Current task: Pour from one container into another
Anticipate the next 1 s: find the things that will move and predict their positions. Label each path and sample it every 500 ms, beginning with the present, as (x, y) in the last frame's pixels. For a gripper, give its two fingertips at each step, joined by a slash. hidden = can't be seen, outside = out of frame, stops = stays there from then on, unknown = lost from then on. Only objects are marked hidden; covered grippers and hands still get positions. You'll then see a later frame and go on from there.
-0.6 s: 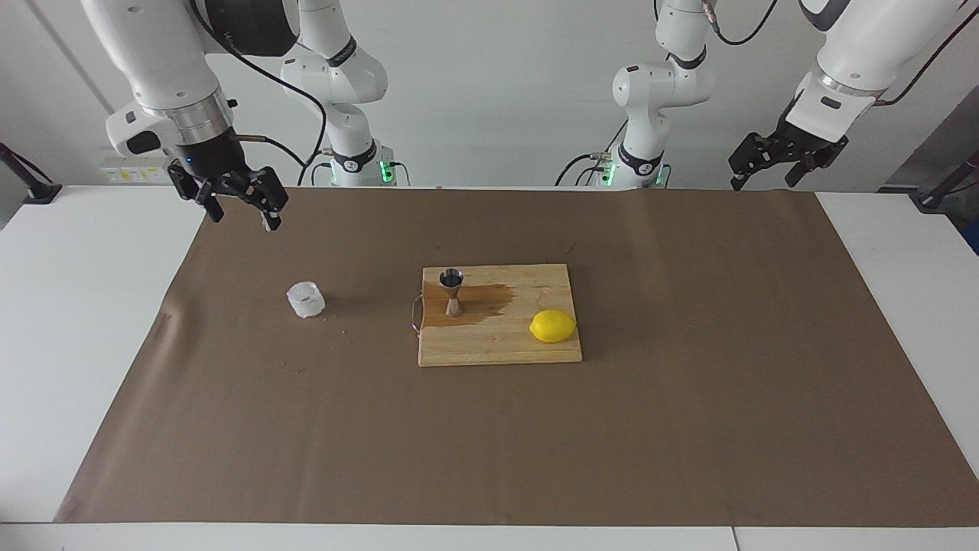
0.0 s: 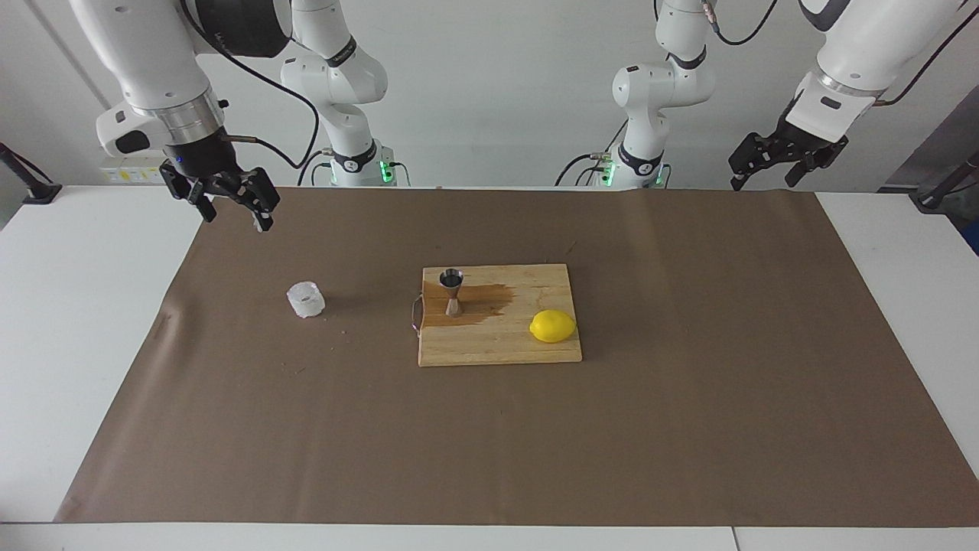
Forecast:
robot's right gripper: (213, 218)/(266, 226) (219, 221)/(273, 227) (233, 221)/(286, 226)

